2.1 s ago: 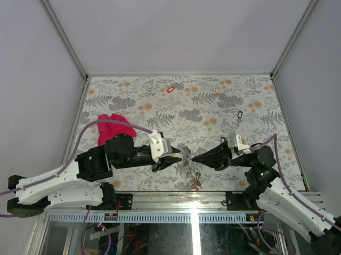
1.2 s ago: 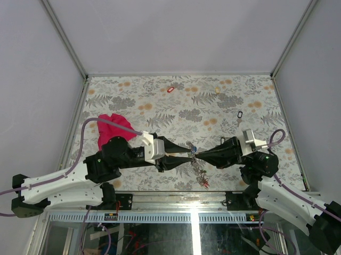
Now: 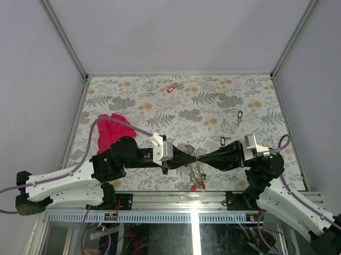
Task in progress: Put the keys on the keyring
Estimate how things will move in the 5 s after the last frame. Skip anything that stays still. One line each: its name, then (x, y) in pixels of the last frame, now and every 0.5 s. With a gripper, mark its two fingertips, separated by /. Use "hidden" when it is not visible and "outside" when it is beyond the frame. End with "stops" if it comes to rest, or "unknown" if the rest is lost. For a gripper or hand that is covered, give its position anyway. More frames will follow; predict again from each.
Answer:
large keyring with tagged keys: (196, 167) (196, 167) (195, 166) (195, 166) (195, 168) (198, 168) (197, 169) (191, 169) (184, 169) (186, 167) (189, 167)
robot's left gripper: (197, 159)/(197, 160) (197, 160)/(197, 160) (197, 154)/(198, 159) (195, 155)/(196, 162) (197, 157)/(198, 162) (200, 159)/(200, 162) (199, 162)/(199, 162) (192, 160)/(192, 160) (188, 161)/(188, 161) stops
robot's right gripper: (198, 158)/(198, 157) (197, 156)/(197, 156) (196, 157)/(196, 157) (197, 158)/(197, 158) (199, 158)/(199, 158) (199, 158)/(199, 158) (199, 162)/(199, 156) (199, 160)/(199, 152) (194, 160)/(194, 152) (191, 159)/(191, 152) (189, 158)/(189, 154)

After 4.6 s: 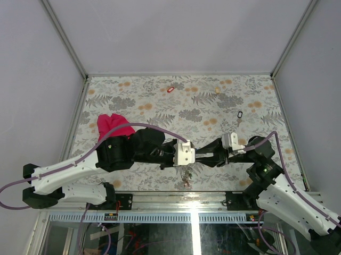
large keyring with tagged keys: (186, 166) (190, 167) (187, 166) (191, 162) (197, 158) (209, 153) (240, 149) (257, 149) (254, 150) (255, 150) (254, 155)
robot's left gripper: (188, 160)/(188, 160) (187, 159)/(187, 159) (187, 154)/(188, 159) (177, 147)/(180, 157) (174, 139)/(181, 149) (173, 129)/(185, 135) (192, 125)/(204, 128) (212, 136)/(224, 140) (213, 137)/(223, 141) (216, 138)/(220, 140) (205, 145)/(208, 146)
robot's right gripper: (191, 159)/(191, 152) (188, 157)/(188, 154) (189, 155)/(189, 155) (194, 152)/(194, 152) (196, 147)/(196, 147) (213, 144)/(213, 144) (246, 139)/(246, 139) (271, 138)/(271, 138) (271, 139)/(271, 139) (269, 139)/(269, 139) (262, 141)/(262, 141)

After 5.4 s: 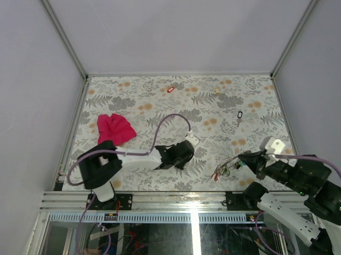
large keyring with tagged keys: (230, 164) (229, 163) (226, 161) (226, 161) (222, 162) stops
robot's left gripper: (182, 160)/(184, 162) (171, 157)/(180, 163) (176, 154)/(183, 155) (171, 160)/(178, 158) (174, 160)/(181, 158) (176, 160)/(182, 158) (177, 158)/(182, 157) (177, 156)/(183, 155) (174, 157)/(181, 157) (177, 157)/(180, 157) (172, 158)/(179, 158)
robot's right gripper: (239, 155)/(239, 155) (230, 157)/(230, 157) (232, 153)/(232, 153) (231, 153)/(231, 153) (230, 153)/(230, 153) stops

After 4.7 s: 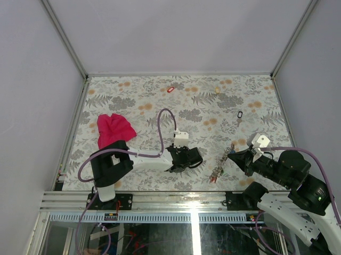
robot's left gripper: (177, 157)/(180, 157) (171, 159)/(178, 160) (172, 160)/(177, 160) (172, 161)/(177, 161) (176, 159)/(178, 159) (172, 159)/(181, 160) (167, 153)/(175, 155) (171, 158)/(179, 160) (176, 159)/(181, 161) (176, 161)/(179, 163) (176, 162)/(177, 163)

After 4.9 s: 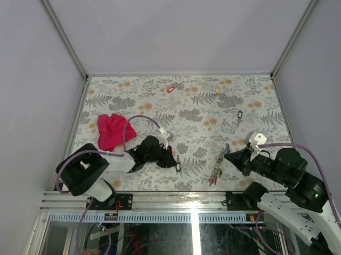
large keyring with tagged keys: (220, 164) (218, 164) (218, 161) (212, 153) (209, 147) (206, 143) (196, 142) (186, 146) (184, 151) (183, 152) (185, 146)
key with black tag: (178, 165) (179, 161) (178, 152) (181, 142) (182, 134) (182, 129) (181, 128) (180, 131) (180, 134) (181, 137) (182, 139)
robot's left gripper: (176, 162)/(177, 163) (177, 158)/(177, 158) (180, 151)/(180, 152) (186, 132)/(186, 132) (182, 131)/(182, 131) (182, 125)/(182, 125) (180, 124)/(180, 125) (181, 128)/(181, 129) (180, 132)/(180, 132) (181, 135)/(181, 136) (181, 138)/(181, 138)
robot's right gripper: (225, 155)/(225, 155) (225, 155)/(225, 155) (225, 153)/(225, 153) (218, 146)/(218, 146) (213, 137)/(213, 137) (209, 131)/(209, 131) (200, 134)/(200, 134) (190, 132)/(190, 132) (186, 136)/(186, 136) stops

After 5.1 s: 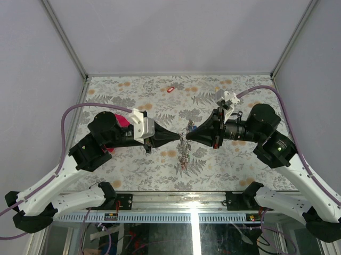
large keyring with tagged keys: (186, 145) (186, 148) (185, 151) (186, 149) (187, 145) (189, 147) (189, 150) (188, 148) (189, 152) (187, 150) (181, 145)
key with black tag: (182, 139) (183, 140) (183, 140) (185, 139) (186, 137) (187, 138) (188, 141) (188, 142) (189, 144) (186, 142) (181, 139)
robot's left gripper: (181, 138)/(181, 138) (182, 139)/(182, 140) (183, 139)/(183, 139) (183, 136)/(183, 138) (178, 128)/(180, 137) (183, 128)/(184, 138) (189, 133)/(189, 139) (190, 135)/(190, 139) (191, 139)/(191, 139) (190, 137)/(190, 138) (180, 135)/(180, 135)
robot's right gripper: (187, 135)/(187, 135) (188, 135)/(188, 135) (190, 134)/(190, 134) (190, 132)/(190, 132) (191, 133)/(191, 133) (191, 134)/(191, 134) (192, 136)/(192, 136) (192, 137)/(192, 137) (192, 137)/(192, 137) (200, 139)/(202, 130) (194, 141)/(196, 133)

